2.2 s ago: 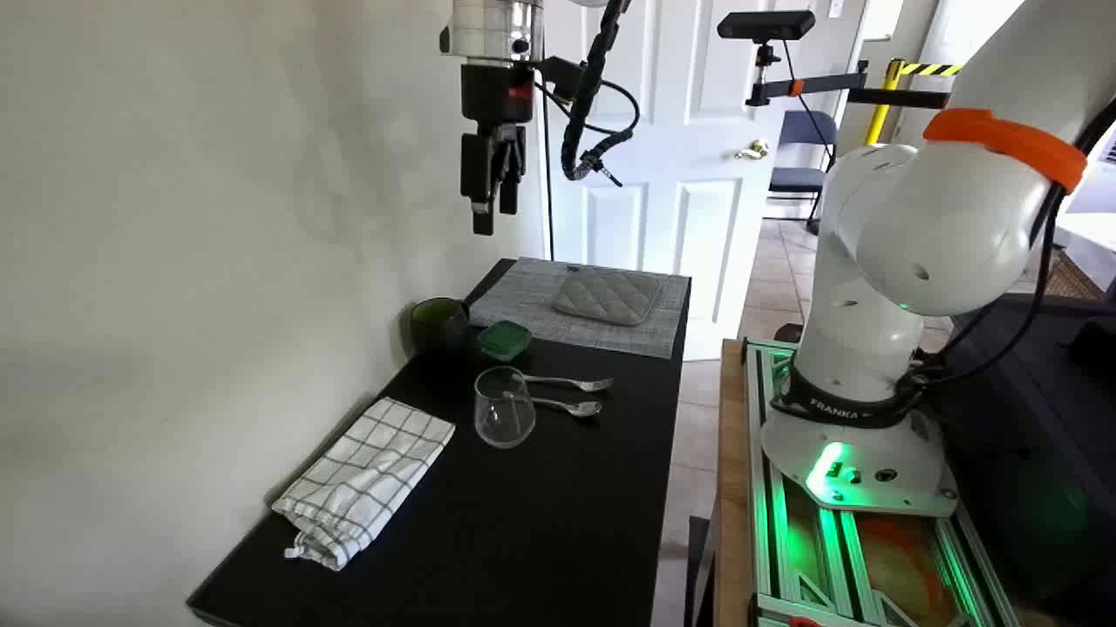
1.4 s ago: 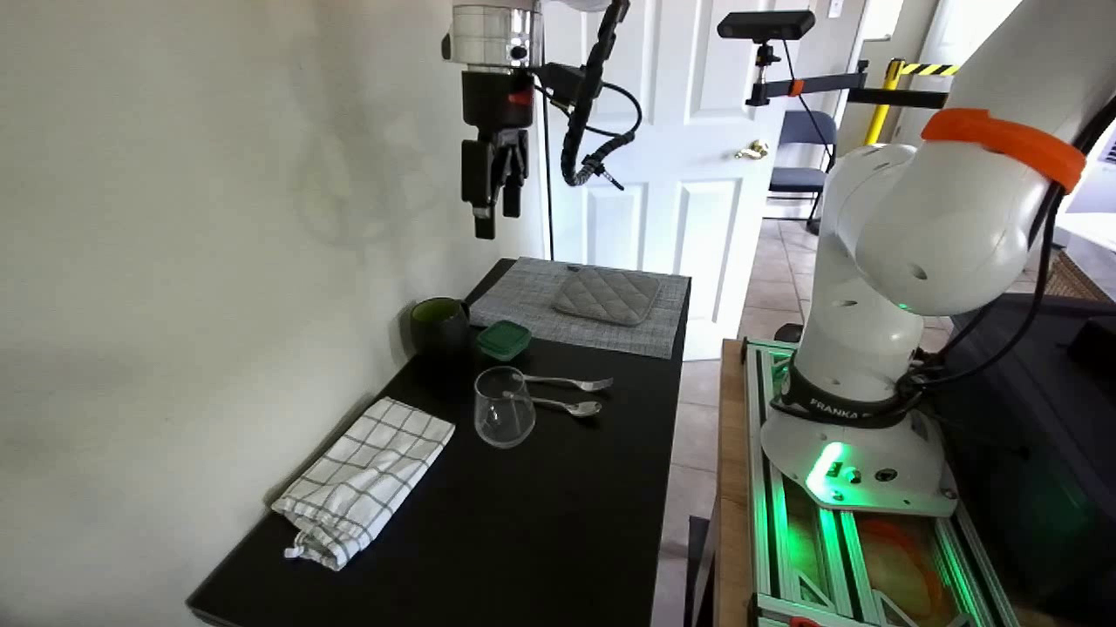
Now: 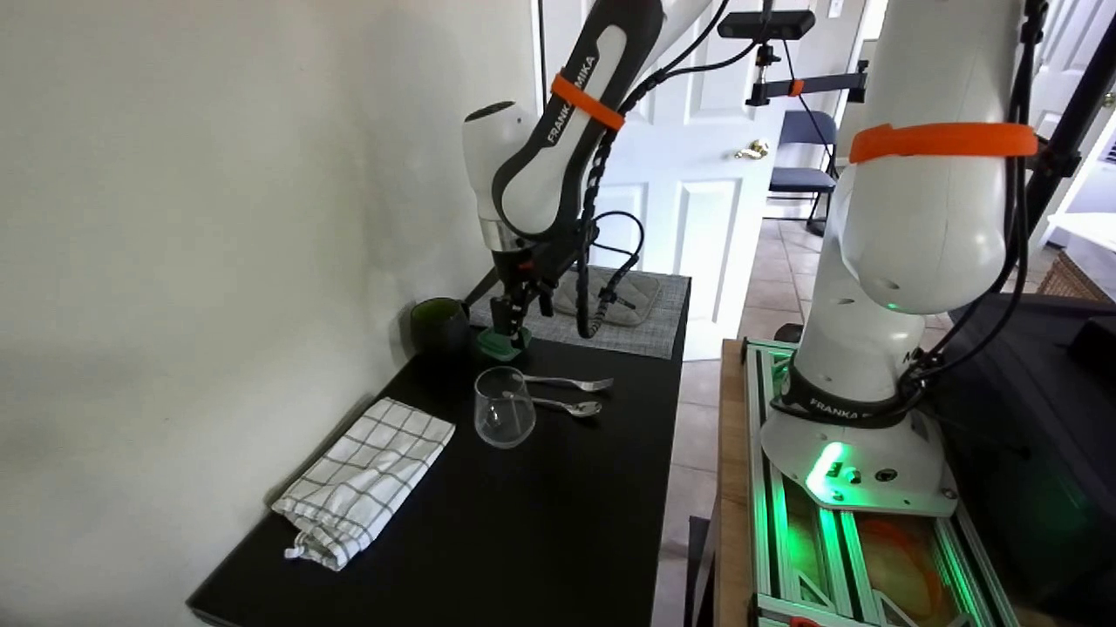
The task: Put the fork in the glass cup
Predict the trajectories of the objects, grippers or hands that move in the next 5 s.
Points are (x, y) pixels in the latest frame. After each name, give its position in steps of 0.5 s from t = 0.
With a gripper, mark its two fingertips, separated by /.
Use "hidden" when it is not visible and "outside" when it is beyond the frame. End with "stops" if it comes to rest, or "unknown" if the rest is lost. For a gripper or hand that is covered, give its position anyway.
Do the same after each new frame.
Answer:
silver fork: (563, 381) (563, 381) (563, 381) (563, 381) (563, 381) (560, 384) (556, 388) (555, 387) (539, 370) (527, 357) (531, 370)
gripper: (546, 315)/(520, 346) (542, 336)/(517, 366) (544, 351)/(520, 382) (545, 355)/(522, 387) (540, 361)/(523, 384) (539, 366)/(524, 388) (528, 377)/(524, 383) (527, 375)/(524, 380) (510, 356)/(506, 361) (494, 333)/(490, 338) (503, 345)/(499, 350)

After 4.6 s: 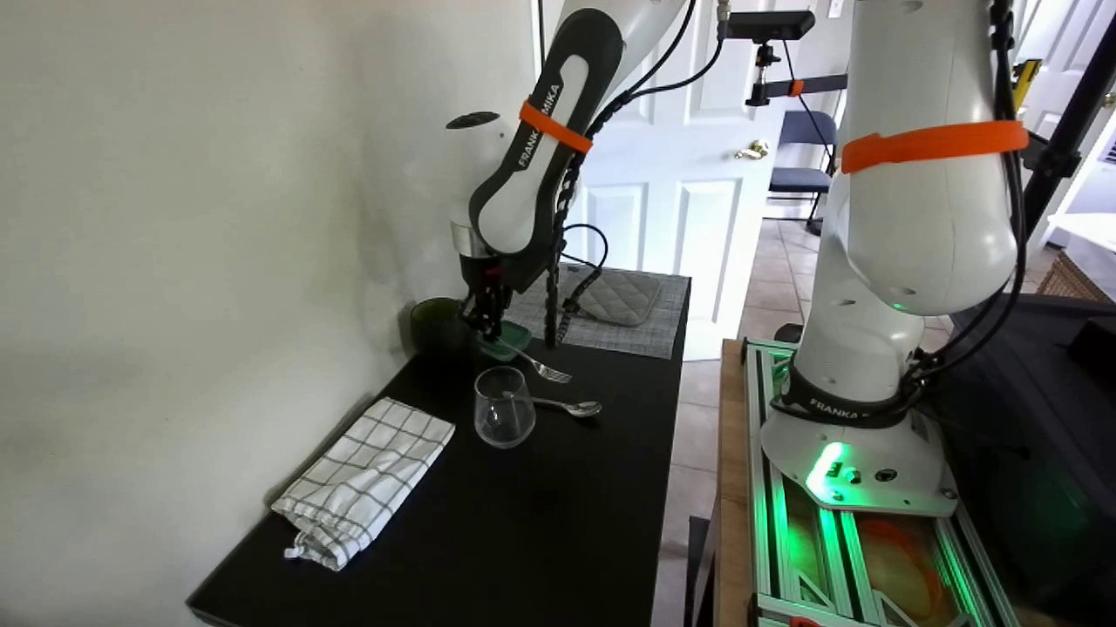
silver fork: (525, 355) (533, 373) (540, 378) (544, 383) (544, 383) (544, 383) (544, 384) (541, 379) (527, 354) (500, 316) (485, 314)
gripper: (495, 335)/(490, 339) (507, 348)/(503, 353) (516, 361)/(512, 366) (516, 371)/(512, 376) (524, 362)/(508, 384) (538, 359)/(519, 390) (532, 374)/(525, 388) (530, 379)/(529, 382) (513, 350)/(511, 353) (492, 309)/(490, 312) (474, 303)/(471, 305)

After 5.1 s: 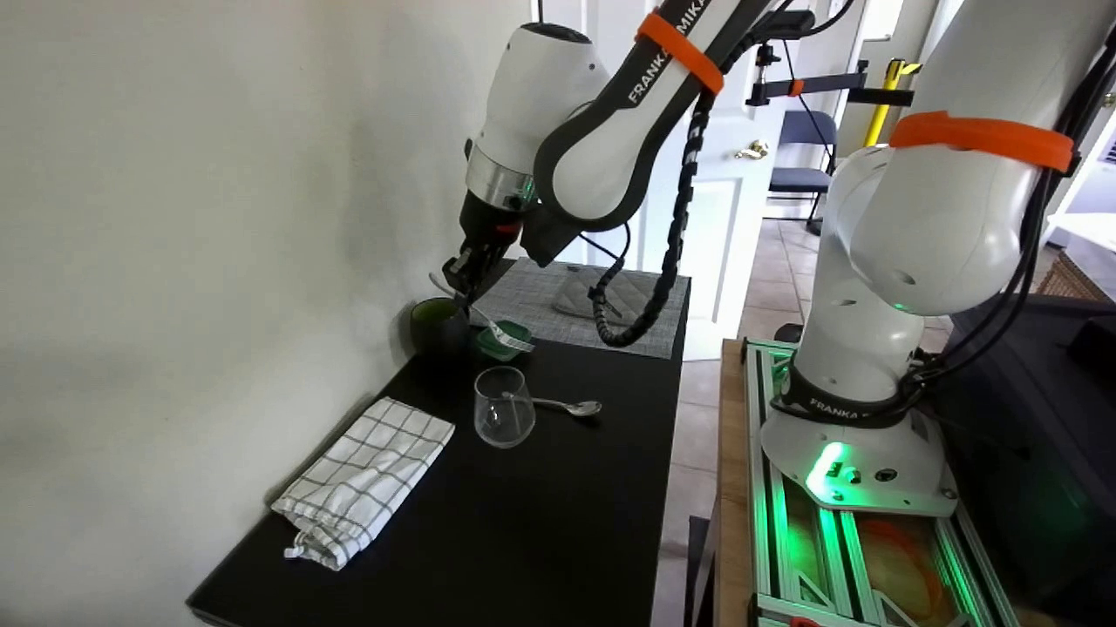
silver fork: (481, 315) (444, 319) (453, 322) (452, 333) (453, 340) (454, 346) (452, 348) (444, 336) (446, 333) (457, 348) (462, 349)
gripper: (465, 303)/(462, 306) (424, 303)/(421, 305) (435, 306)/(432, 308) (432, 321)/(429, 324) (434, 325)/(431, 328) (437, 335)/(434, 339) (432, 334)/(429, 337) (425, 318)/(421, 321) (425, 314)/(422, 317) (440, 340)/(437, 344) (443, 338)/(440, 341)

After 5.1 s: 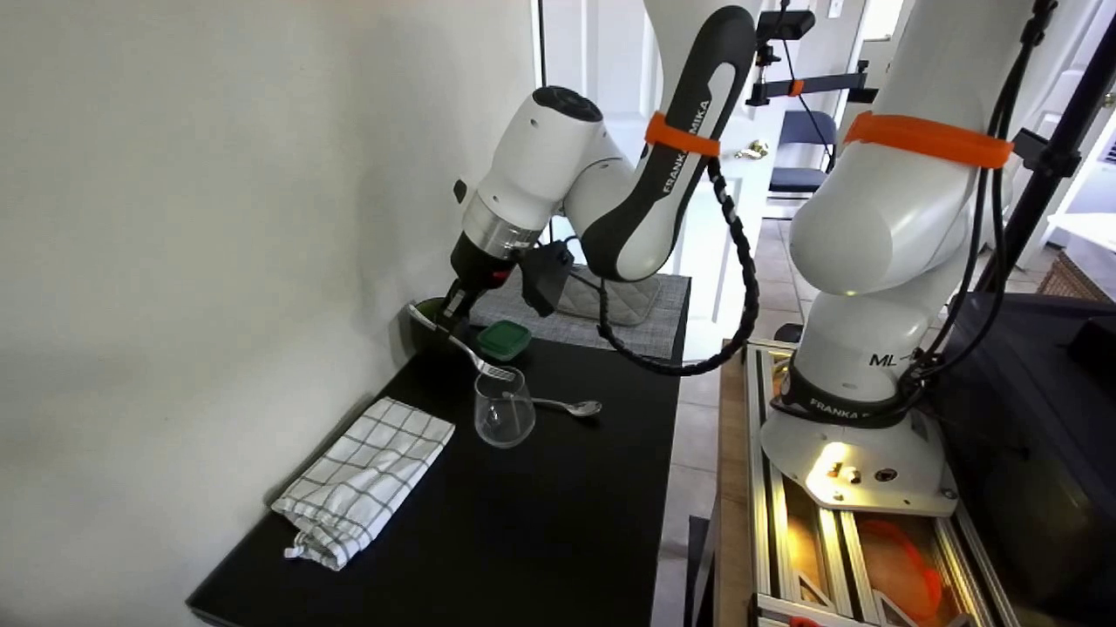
silver fork: (462, 347) (469, 353) (481, 361) (494, 369) (502, 376) (523, 395) stops
clear glass cup: (504, 408) (504, 408) (516, 409) (529, 411) stops
gripper: (444, 335)/(442, 338) (452, 341)/(449, 345) (462, 358)/(460, 362) (479, 363)/(477, 366) (483, 362)/(480, 369) (489, 351)/(473, 380) (492, 344)/(469, 384) (487, 340)/(467, 380) (487, 333)/(469, 374) (480, 329)/(459, 369) (471, 279)/(446, 316)

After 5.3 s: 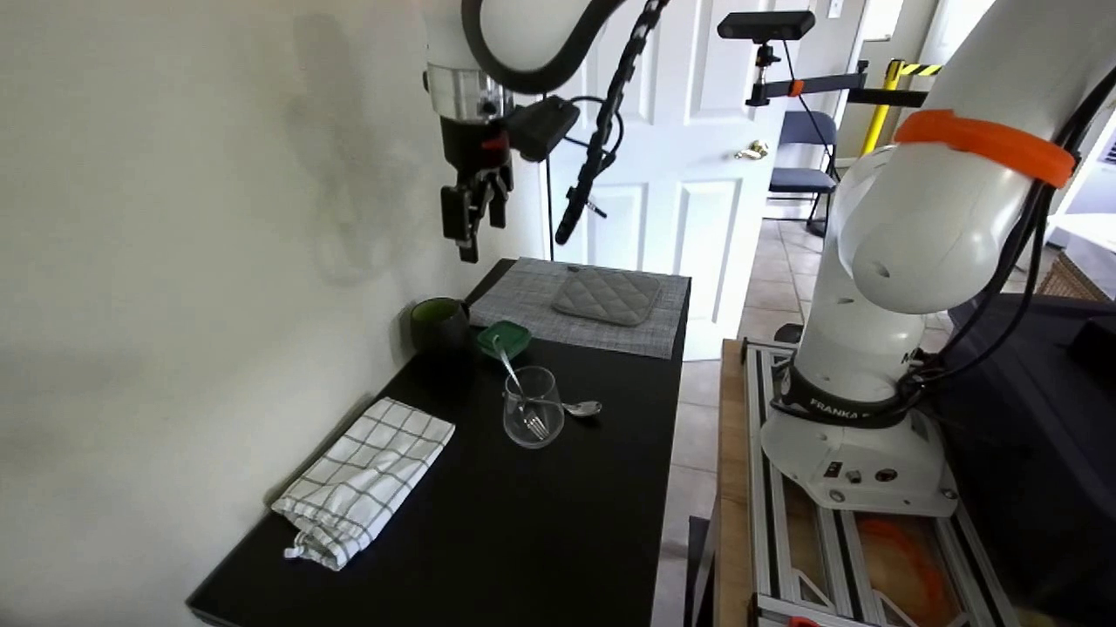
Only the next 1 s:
gripper: (497, 226)/(473, 259) (536, 181)/(515, 212) (541, 184)/(522, 215)

